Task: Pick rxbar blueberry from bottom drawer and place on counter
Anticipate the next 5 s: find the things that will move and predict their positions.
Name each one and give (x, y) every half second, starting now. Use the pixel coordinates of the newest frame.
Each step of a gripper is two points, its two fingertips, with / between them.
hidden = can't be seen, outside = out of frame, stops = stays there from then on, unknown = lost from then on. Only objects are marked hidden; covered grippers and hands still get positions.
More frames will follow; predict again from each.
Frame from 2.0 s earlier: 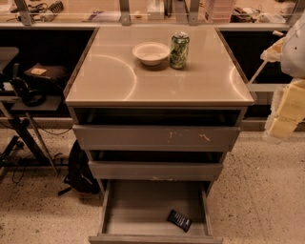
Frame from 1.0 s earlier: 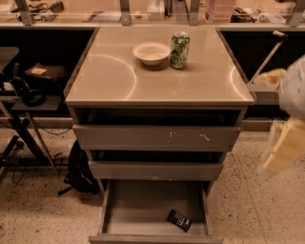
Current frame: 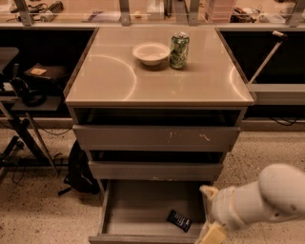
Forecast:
robot gripper: (201, 189)/(198, 242) (198, 202)/(197, 242) (194, 194)/(186, 237) (189, 186)/(175, 230) (188, 189)/(173, 231) (190, 205)/(173, 241) (197, 225)/(177, 242) (195, 222)/(176, 242) (193, 218)/(174, 242) (191, 214)/(172, 241) (189, 209)/(170, 239)

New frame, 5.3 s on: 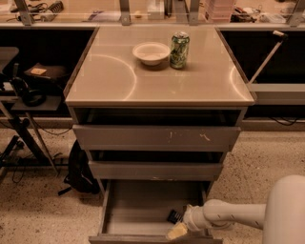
dark blue rxbar: (180, 221) (180, 221) (180, 221) (180, 221) (180, 224) (179, 225) (178, 227) (178, 228) (177, 226) (179, 222) (184, 209)
robot gripper: (188, 206)/(168, 237) (186, 201)/(166, 230) (187, 199)/(165, 225) (188, 197)/(164, 219) (185, 210)/(163, 235) (184, 212)/(163, 234) (178, 217)/(166, 229) (175, 219)/(168, 226) (174, 217)/(170, 221) (177, 211)/(175, 214) (183, 199)/(181, 202)

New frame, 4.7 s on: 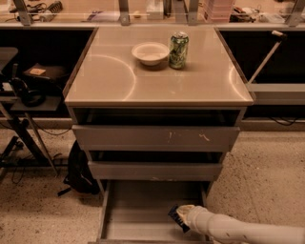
dark blue rxbar: (180, 219) (186, 205) (198, 183) (207, 165) (209, 163) (214, 129) (220, 77) (223, 44) (216, 40) (206, 50) (197, 65)
robot gripper: (179, 208)/(177, 211) (186, 194)/(184, 198) (198, 172)/(195, 175) (208, 152)/(205, 156) (209, 150)/(207, 153) (215, 116)/(212, 119) (221, 62)/(218, 67) (225, 26)/(222, 30) (218, 22)/(215, 26) (205, 35)/(202, 39) (193, 52)/(191, 55)

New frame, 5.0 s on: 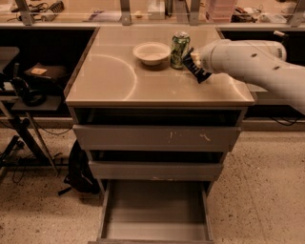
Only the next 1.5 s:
dark blue rxbar: (197, 65) (200, 76) (202, 80) (203, 80)
robot gripper: (193, 52)/(191, 55) (197, 64)/(195, 67) (199, 68)/(197, 71) (201, 69)/(199, 72)

